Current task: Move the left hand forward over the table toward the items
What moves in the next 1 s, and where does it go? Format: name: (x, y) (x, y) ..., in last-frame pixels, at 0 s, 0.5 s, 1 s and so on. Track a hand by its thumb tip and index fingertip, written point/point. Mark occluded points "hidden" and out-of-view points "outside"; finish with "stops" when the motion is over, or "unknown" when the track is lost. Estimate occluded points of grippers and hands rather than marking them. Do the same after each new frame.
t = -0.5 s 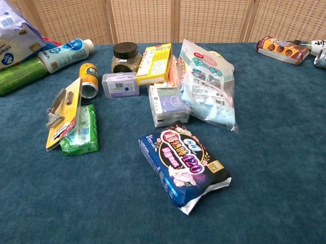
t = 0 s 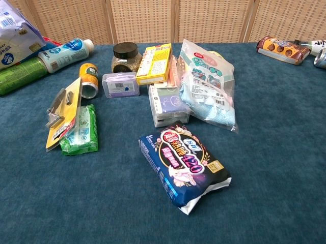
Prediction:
five-fingered robot hand: outside (56, 129)/(130, 69) (104, 150)/(178, 104)

